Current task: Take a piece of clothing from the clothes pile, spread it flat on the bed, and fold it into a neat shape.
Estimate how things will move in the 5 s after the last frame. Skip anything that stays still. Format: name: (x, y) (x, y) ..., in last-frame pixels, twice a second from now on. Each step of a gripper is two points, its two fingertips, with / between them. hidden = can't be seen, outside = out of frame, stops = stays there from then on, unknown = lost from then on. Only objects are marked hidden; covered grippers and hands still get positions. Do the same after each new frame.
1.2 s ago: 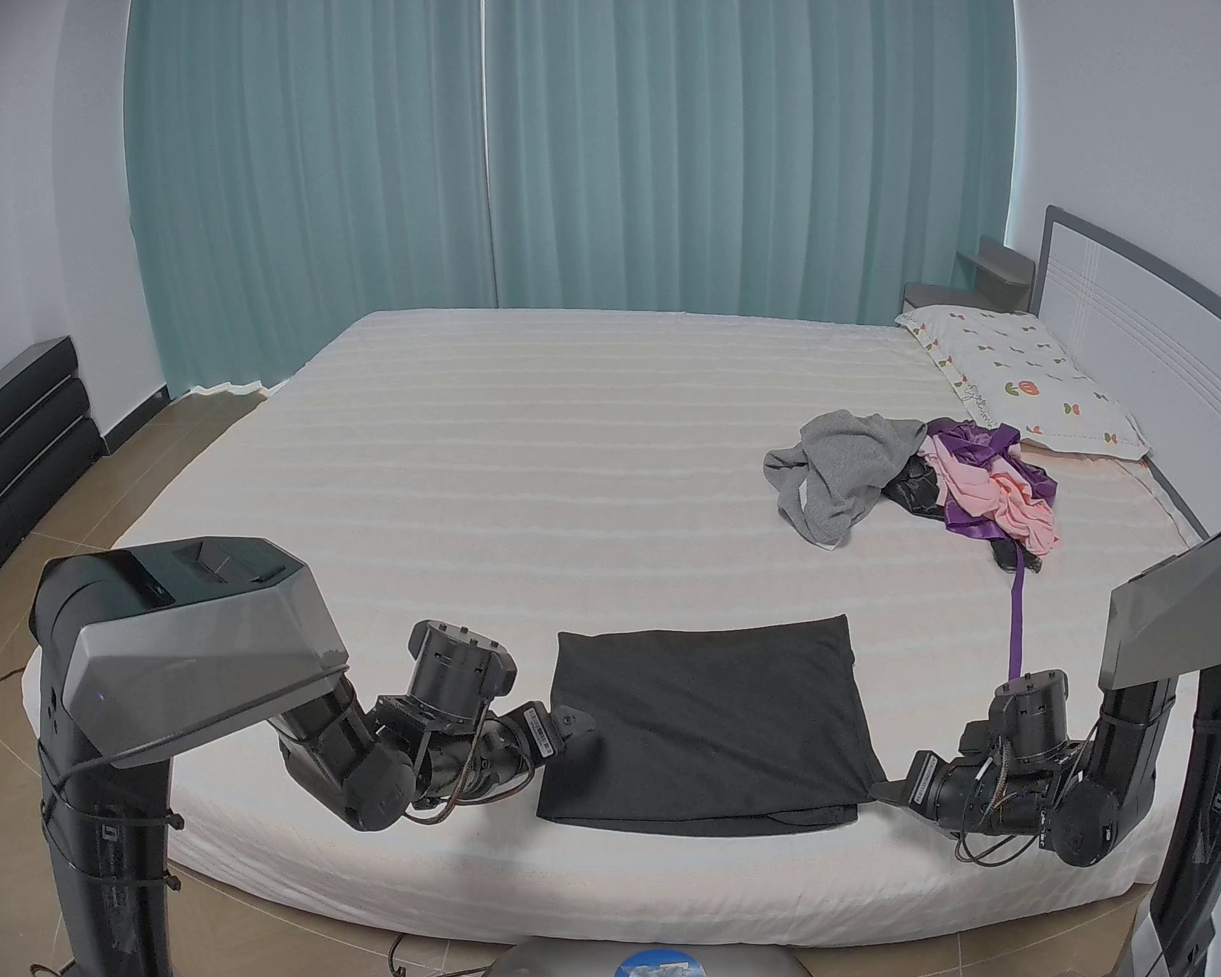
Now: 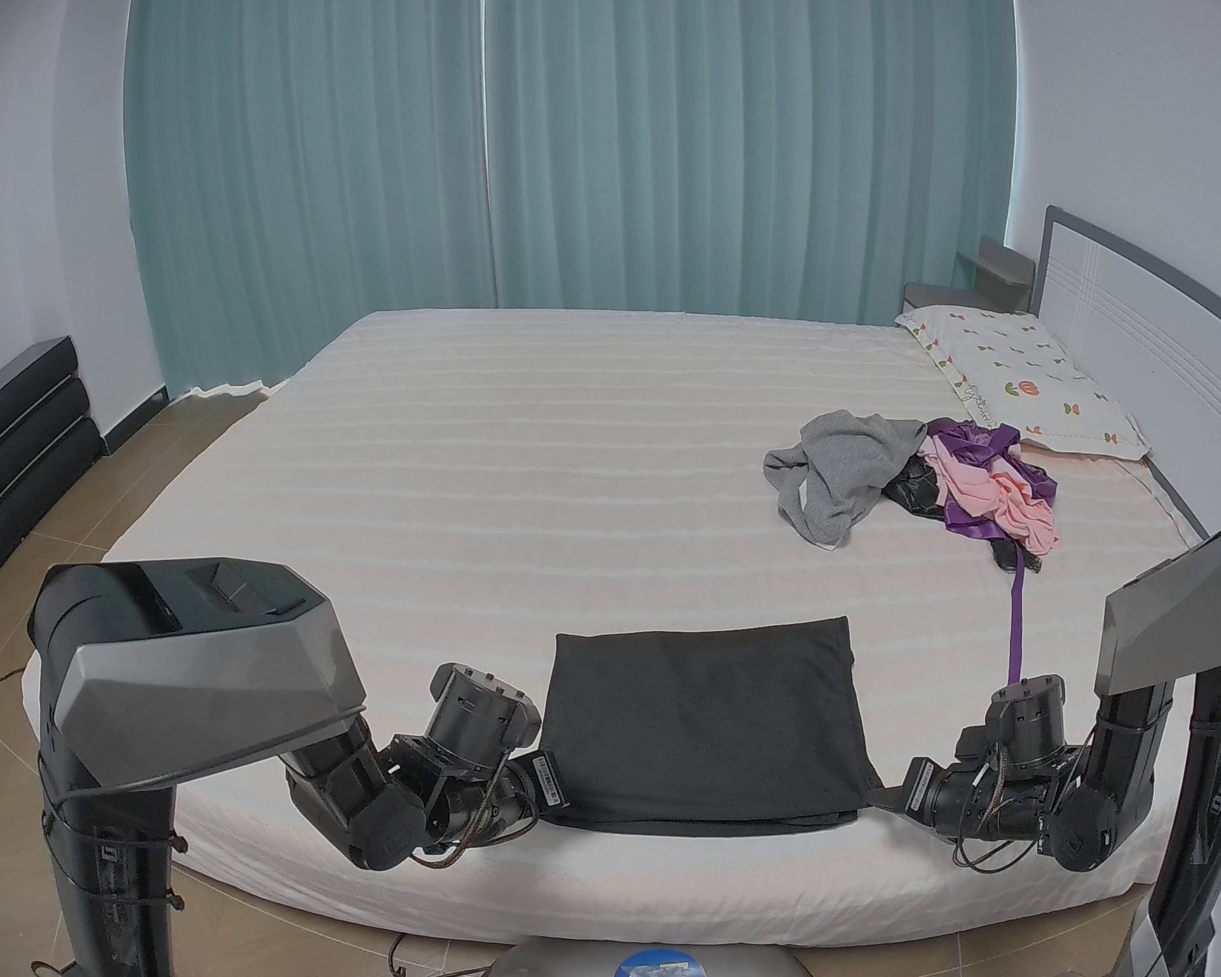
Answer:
robot's left gripper: (536, 786)/(541, 785) (527, 792)/(532, 790) (492, 784)/(575, 751) (523, 716)/(599, 682) (541, 717)/(614, 689) (570, 708)/(575, 706) (566, 702)/(570, 700) (564, 702)/(568, 699) (551, 700)/(555, 697) (541, 699)/(545, 696) (541, 698)/(545, 695)
robot's right gripper: (870, 798)/(873, 800) (869, 810)/(872, 811) (849, 773)/(902, 802) (865, 760)/(915, 792) (861, 763)/(911, 795) (861, 764)/(911, 796) (866, 761)/(916, 794) stops

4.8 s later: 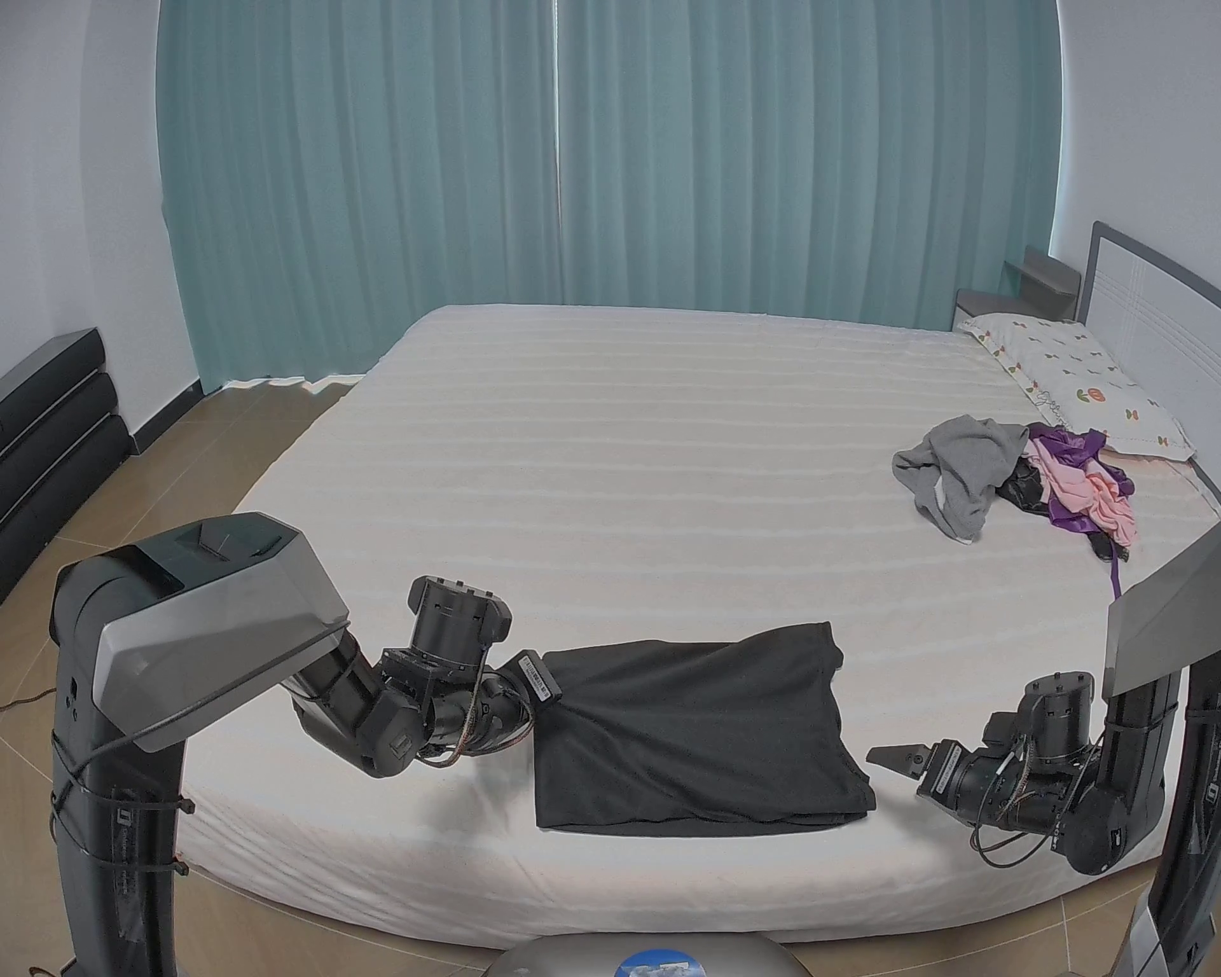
robot's left gripper: (541, 699)/(545, 696) (542, 697)/(546, 694) (533, 707)/(559, 688) (504, 718)/(571, 667) (438, 686)/(511, 636) (274, 593)/(349, 535) (136, 636)/(205, 591) (0, 728)/(57, 724) outside/(39, 792) (56, 812)/(138, 855) (59, 814)/(144, 860)
robot's right gripper: (871, 755)/(921, 790) (872, 755)/(921, 789) (872, 754)/(921, 788) (871, 751)/(919, 785) (887, 721)/(937, 755) (996, 618)/(1043, 653) (1090, 683)/(1139, 686) (1144, 796)/(1209, 749) (1168, 798)/outside (1181, 787)/outside (1142, 831)/(1204, 771)

